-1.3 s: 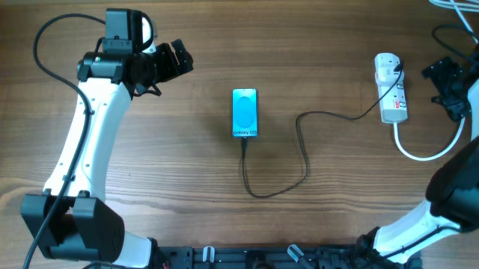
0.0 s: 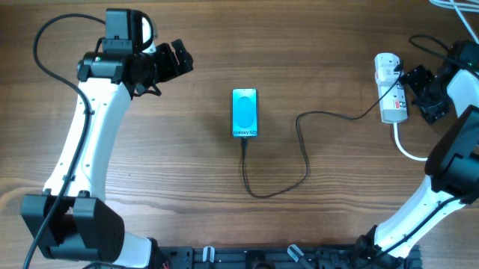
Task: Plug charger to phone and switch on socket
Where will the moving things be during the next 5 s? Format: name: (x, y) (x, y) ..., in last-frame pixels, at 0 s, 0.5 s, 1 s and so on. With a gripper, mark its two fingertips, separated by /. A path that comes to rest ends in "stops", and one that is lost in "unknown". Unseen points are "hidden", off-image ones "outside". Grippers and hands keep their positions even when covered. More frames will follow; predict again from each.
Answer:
robot's right gripper: (403, 85)/(423, 112) (400, 86)/(420, 112) (409, 92)/(432, 123) (381, 135)/(415, 160) (383, 162)/(419, 184) (356, 144)/(398, 147) (341, 137)/(381, 133) (335, 140)/(376, 135) stops

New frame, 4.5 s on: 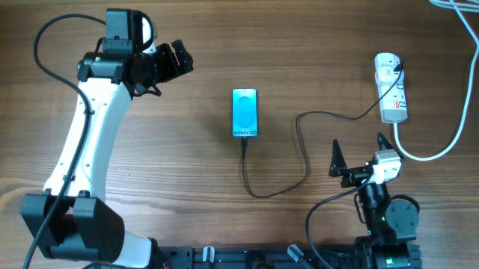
robot's left gripper: (158, 75)/(191, 60) (157, 75)/(190, 61) (124, 126)/(165, 117) (134, 152)/(176, 160) (137, 139)/(176, 143) (132, 142)/(171, 143) (125, 143)/(166, 143) stops

